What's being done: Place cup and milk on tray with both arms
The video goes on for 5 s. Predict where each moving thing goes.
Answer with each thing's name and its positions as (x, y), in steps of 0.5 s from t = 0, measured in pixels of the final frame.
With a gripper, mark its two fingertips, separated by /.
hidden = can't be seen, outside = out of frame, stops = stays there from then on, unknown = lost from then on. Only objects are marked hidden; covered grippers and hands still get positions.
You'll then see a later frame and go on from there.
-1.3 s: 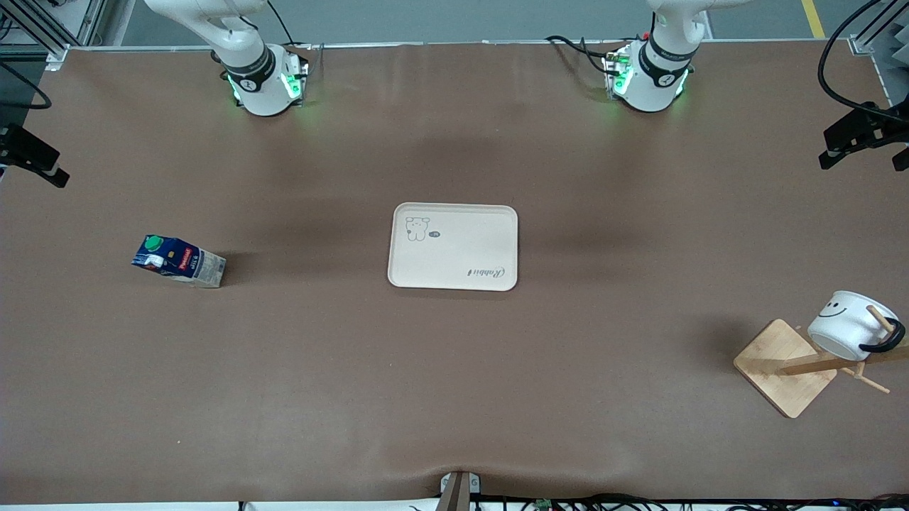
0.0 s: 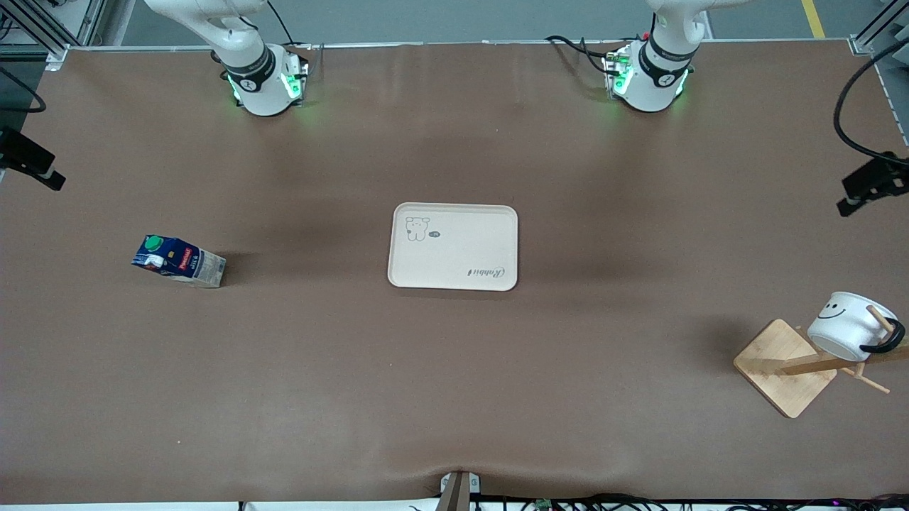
robot's left gripper: (844, 212)/outside (866, 247)/outside (859, 256)/outside (837, 267)/(888, 259) (853, 255)/(904, 247) (839, 262)/(889, 261) (835, 278)/(883, 284) (833, 302)/(877, 313) (838, 321)/(866, 329) (832, 324)/(838, 326) (825, 314)/(828, 316)
robot's right gripper: outside/(60, 185) (10, 185)/(70, 189) (42, 211)/(97, 216) (55, 219)/(108, 224) (95, 237)/(143, 242) (102, 238)/(147, 245) (105, 241)/(148, 248) (105, 245)/(146, 255) (123, 252)/(162, 262) (140, 257)/(175, 266) (148, 261)/(171, 267)

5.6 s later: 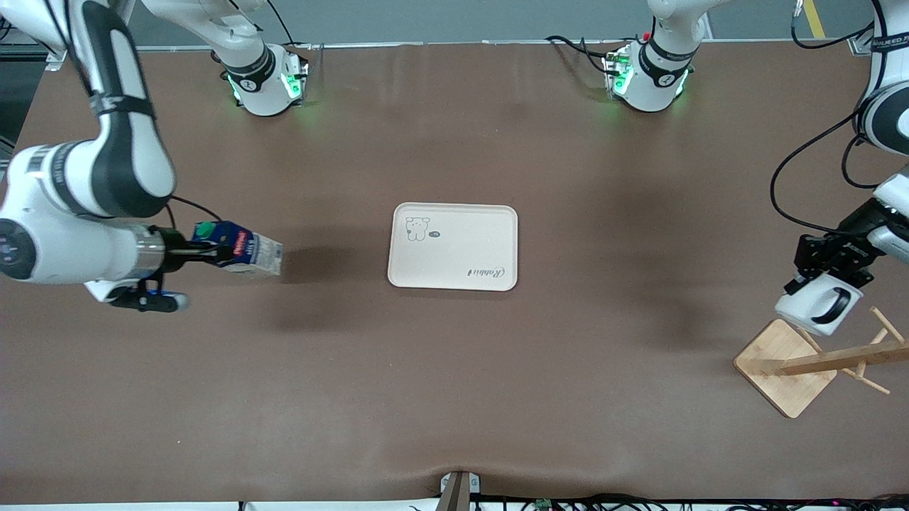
blue milk carton: (239, 248) (324, 226) (390, 221) (414, 230) (418, 237) stops
white smiley cup: (820, 301) (759, 299) (696, 297) (627, 290) (555, 280) (516, 262) (495, 250) (495, 245) stops
robot's left gripper: (792, 292)/(795, 294) (736, 287)/(738, 289) (671, 288)/(674, 288) (598, 284)/(600, 284) (540, 277)/(542, 277) (489, 263)/(491, 262) (468, 253)/(470, 251) (468, 253)/(475, 248) (460, 267)/(486, 248) (479, 278)/(510, 254) (555, 291)/(591, 262)
robot's right gripper: (203, 250)/(228, 252) (299, 219)/(327, 225) (375, 217)/(400, 224) (397, 229)/(422, 236) (385, 219)/(424, 230) (333, 199)/(378, 213) (233, 231)/(281, 236) (161, 242)/(209, 240) (110, 251)/(159, 250) (71, 245)/(122, 235) (60, 238)/(117, 226)

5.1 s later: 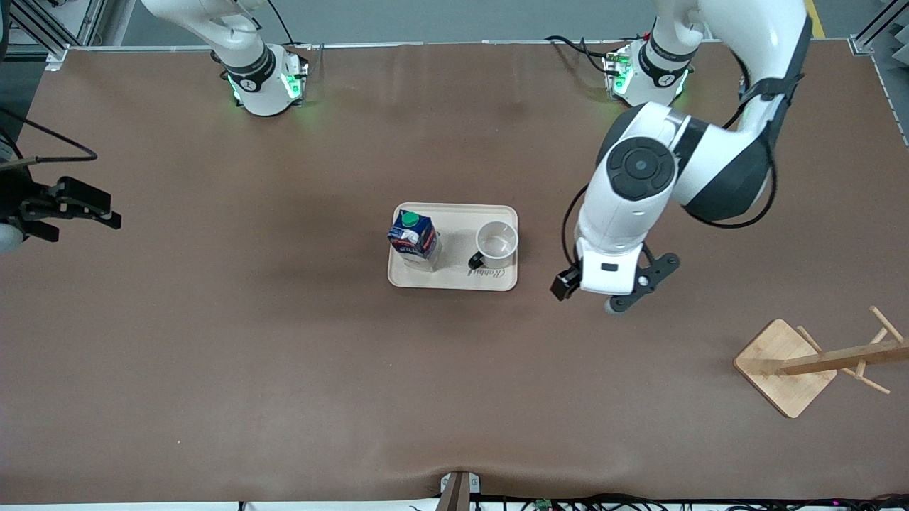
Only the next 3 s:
robot's left gripper: (566, 290)/(603, 262) (634, 290)/(675, 261) (712, 258)/(764, 235) (793, 191)/(858, 182) (794, 156)/(859, 153) (759, 154)/(821, 154) (750, 154)/(812, 153)
robot's right gripper: (61, 235)/(118, 223) (71, 213)/(126, 205) (47, 198)/(109, 194) (60, 184)/(121, 187) (47, 181)/(109, 185) stops

